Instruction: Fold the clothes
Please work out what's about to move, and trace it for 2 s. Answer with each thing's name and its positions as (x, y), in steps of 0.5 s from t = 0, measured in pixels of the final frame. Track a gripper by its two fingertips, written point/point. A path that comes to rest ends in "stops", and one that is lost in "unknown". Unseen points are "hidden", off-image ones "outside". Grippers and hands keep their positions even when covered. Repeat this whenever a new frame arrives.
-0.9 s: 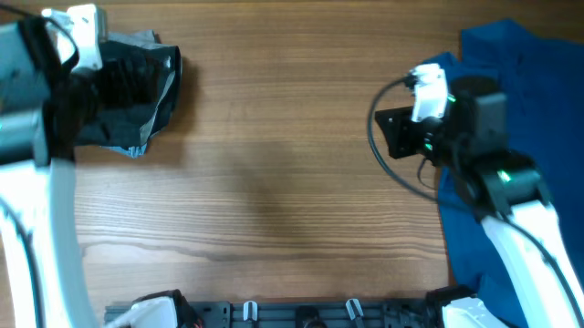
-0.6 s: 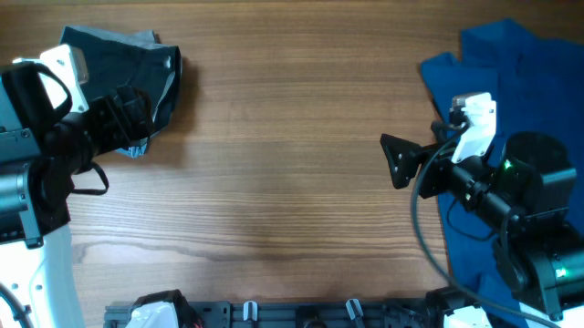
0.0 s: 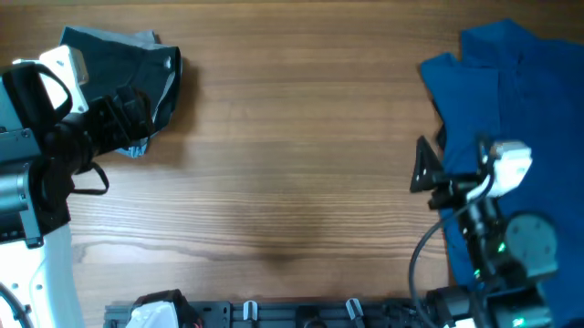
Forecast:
robot's left gripper: (92, 115)/(148, 98) (92, 115)/(147, 98) (93, 115)/(149, 98) (118, 151)/(176, 151) (159, 174)/(204, 175)
robot's right gripper: (420, 140)/(473, 136) (408, 170)/(454, 167) stops

